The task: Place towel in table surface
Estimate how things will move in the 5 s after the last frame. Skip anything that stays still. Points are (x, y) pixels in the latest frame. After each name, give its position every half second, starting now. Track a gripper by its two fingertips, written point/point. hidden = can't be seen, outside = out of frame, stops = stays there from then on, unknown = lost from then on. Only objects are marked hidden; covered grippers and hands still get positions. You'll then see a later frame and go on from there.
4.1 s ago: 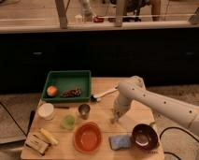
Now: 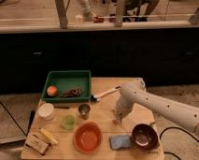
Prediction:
robot's right gripper: (120, 119)/(118, 118) (121, 118)/(119, 118) (121, 119)/(119, 118) (128, 120)/(112, 116) (130, 120)/(110, 115) stops

